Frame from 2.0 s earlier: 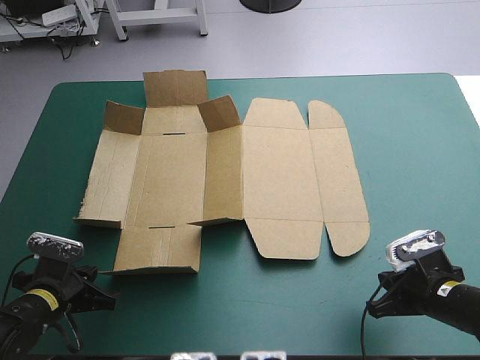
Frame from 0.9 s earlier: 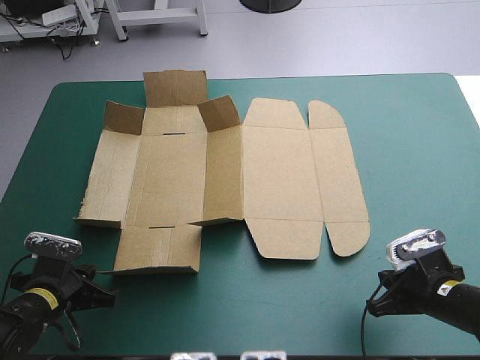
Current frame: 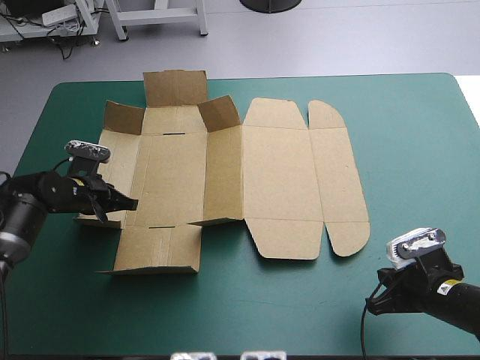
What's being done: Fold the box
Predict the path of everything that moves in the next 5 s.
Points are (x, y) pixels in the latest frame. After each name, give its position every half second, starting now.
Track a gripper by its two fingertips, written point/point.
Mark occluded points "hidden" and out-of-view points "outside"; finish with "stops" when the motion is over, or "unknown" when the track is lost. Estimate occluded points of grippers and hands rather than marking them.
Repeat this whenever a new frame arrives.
brown cardboard box: (223, 175) (223, 175) (223, 175) (223, 175) (223, 175) (224, 175) (234, 174) (241, 130) (284, 139) (253, 193) (257, 208)
left gripper: (114, 187)/(106, 186) (87, 184)/(81, 182) (83, 195)/(79, 200) (83, 181)/(73, 191) (93, 193)/(83, 201) (117, 194)/(109, 199) (133, 194)/(130, 198) (133, 126)/(129, 131) (179, 84)/(176, 90) (190, 92)/(189, 99) (203, 103)/(203, 110)
right gripper: (379, 272)/(385, 269) (378, 272)/(385, 269) (376, 272)/(383, 269) (376, 272)/(383, 269) (376, 272)/(383, 269) (376, 272)/(383, 269) (376, 272)/(382, 269) (371, 269)/(378, 266) (373, 227)/(378, 222) (390, 191)/(397, 186) (396, 174)/(403, 169)

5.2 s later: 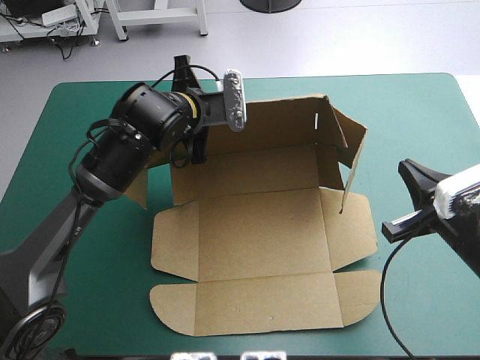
brown cardboard box: (259, 215) (251, 230) (251, 232) (250, 233) (243, 233) (237, 233) (237, 234) (237, 235) (236, 236) (237, 239) (238, 242)
left gripper: (209, 109)/(209, 115) (217, 133)/(217, 140) (215, 139)/(215, 146) (213, 144)/(213, 151) (207, 142)/(207, 148) (201, 140)/(201, 146) (203, 142)/(203, 149) (203, 143)/(203, 150) (203, 145)/(203, 151) (205, 148)/(205, 155) (207, 152)/(207, 159)
right gripper: (399, 166)/(407, 160) (399, 144)/(407, 140) (381, 134)/(386, 128) (362, 125)/(366, 119) (344, 144)/(347, 139) (326, 163)/(329, 159) (319, 185)/(322, 180) (317, 188)/(322, 180) (297, 209)/(323, 179) (291, 207)/(317, 180) (288, 200)/(315, 176)

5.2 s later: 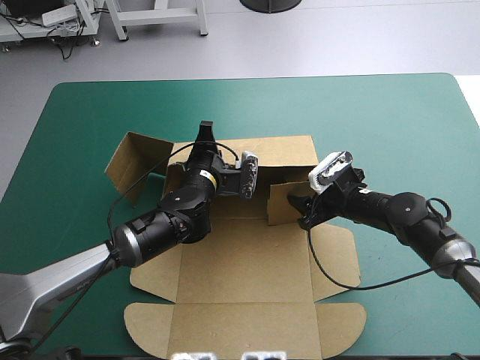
brown cardboard box: (239, 244) (235, 244) (234, 243) (233, 244) (232, 247) (231, 248) (238, 245) (240, 246) (239, 251) (239, 256) (244, 256)
left gripper: (208, 154)/(208, 160) (201, 147)/(201, 154) (196, 145)/(197, 152) (199, 149)/(199, 155) (201, 151)/(201, 157) (201, 151)/(202, 157) (201, 151)/(202, 157) (202, 149)/(206, 165) (205, 147)/(213, 176) (208, 145)/(221, 188) (186, 149)/(210, 194)
right gripper: (287, 197)/(313, 175) (285, 200)/(312, 177) (286, 193)/(313, 173) (292, 186)/(313, 172) (287, 195)/(312, 176) (281, 201)/(313, 177) (284, 183)/(313, 165) (287, 174)/(312, 160) (288, 175)/(310, 163) (290, 175)/(308, 165) (296, 175)/(310, 166)

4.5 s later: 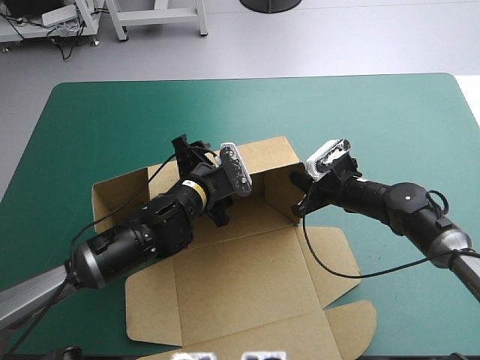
brown cardboard box: (239, 256) (244, 256) (264, 263) (271, 263) (285, 247) (278, 244) (278, 245) (273, 237) (274, 142) (282, 144) (286, 148)
left gripper: (209, 145)/(221, 189) (184, 149)/(209, 194) (134, 128)/(85, 126) (74, 136)/(29, 135) (75, 138)/(30, 137) (77, 140)/(32, 139) (78, 142)/(34, 140) (81, 143)/(37, 141) (74, 142)/(30, 139) (73, 142)/(32, 142) (106, 154)/(88, 157)
right gripper: (290, 175)/(308, 165) (297, 175)/(310, 166) (323, 181)/(331, 174) (334, 187)/(343, 181) (312, 148)/(322, 143) (309, 154)/(324, 147) (309, 154)/(324, 147) (302, 162)/(313, 158) (331, 63)/(342, 57) (351, 54)/(362, 49) (357, 57)/(368, 52)

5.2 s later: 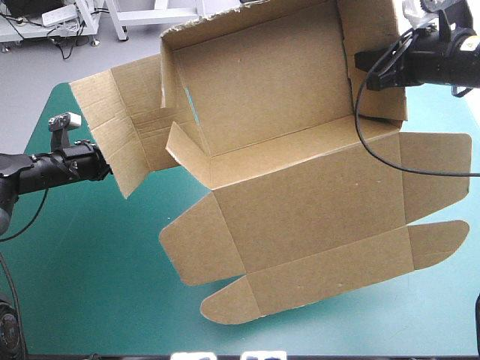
brown cardboard box: (287, 150) (284, 151) (297, 151) (287, 158) (278, 165) (270, 171) (269, 176) (268, 170) (273, 211) (256, 233) (243, 248)
left gripper: (124, 160)/(117, 164) (139, 129)/(137, 135) (178, 117)/(175, 124) (178, 115)/(176, 121) (177, 112)/(176, 118) (178, 112)/(174, 117) (180, 119)/(167, 120) (174, 111)/(164, 114) (177, 140)/(169, 140) (181, 158)/(173, 158) (184, 170)/(177, 171)
right gripper: (355, 60)/(367, 55) (351, 59)/(362, 53) (350, 64)/(361, 58) (334, 68)/(346, 64) (319, 73)/(330, 69) (303, 77)/(314, 73) (285, 80)/(296, 75) (289, 82)/(300, 78) (299, 115)/(309, 111) (297, 153)/(305, 150) (295, 179)/(303, 177)

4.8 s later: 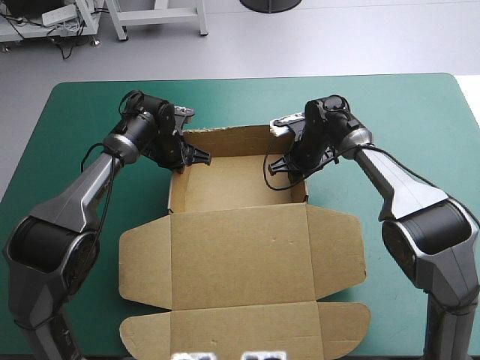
brown cardboard box: (244, 247) (242, 248) (244, 249) (244, 249) (244, 249) (244, 249) (249, 247) (310, 222) (371, 197) (413, 182) (417, 188)
left gripper: (183, 169)/(176, 170) (186, 171)/(179, 172) (190, 175)/(174, 171) (189, 155)/(163, 150) (157, 114)/(122, 111) (73, 169)/(5, 154) (80, 245)/(19, 244) (83, 245)/(22, 243) (85, 245)/(24, 242) (90, 239)/(30, 236) (96, 226)/(40, 221)
right gripper: (294, 178)/(302, 176) (295, 181)/(304, 178) (293, 181)/(315, 174) (287, 175)/(315, 162) (299, 134)/(328, 124) (310, 143)/(339, 131) (293, 175)/(319, 163) outside outside outside (468, 155)/(478, 160)

